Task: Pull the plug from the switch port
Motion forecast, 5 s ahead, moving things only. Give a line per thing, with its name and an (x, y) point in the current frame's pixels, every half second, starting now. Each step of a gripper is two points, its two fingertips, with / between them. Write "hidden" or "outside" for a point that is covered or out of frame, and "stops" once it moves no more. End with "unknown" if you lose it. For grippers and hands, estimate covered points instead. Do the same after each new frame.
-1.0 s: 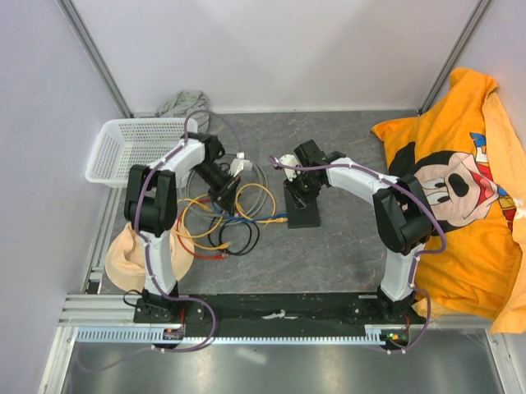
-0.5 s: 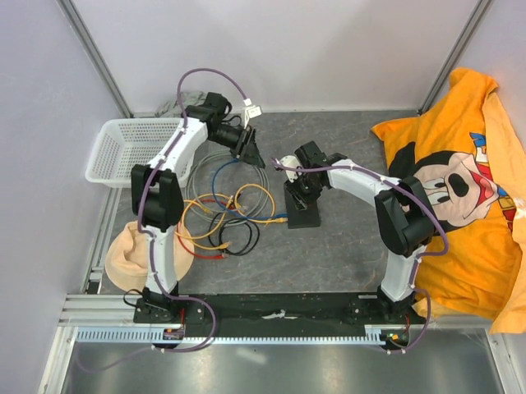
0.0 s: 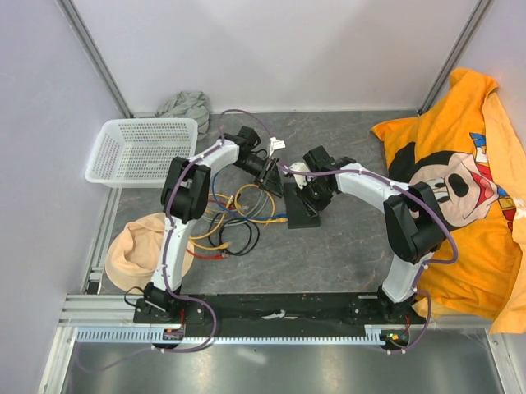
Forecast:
blue ethernet cable: (234, 201) (235, 206) (235, 206) (235, 206) (235, 207) (235, 207) (234, 209) (229, 213) (224, 210) (211, 207) (203, 213)
yellow ethernet cable: (231, 213) (231, 213) (231, 213) (231, 213) (231, 214) (231, 214) (230, 215) (222, 217) stops
robot's left gripper: (283, 196)/(285, 195) (284, 212)/(286, 211) (284, 212)/(286, 211) (286, 214)/(287, 214) (285, 217)/(286, 216) (285, 216)/(286, 216) (282, 219)/(283, 219) (274, 221)/(275, 221) (266, 216)/(267, 216) (244, 210)/(245, 210) (228, 235)/(230, 236)

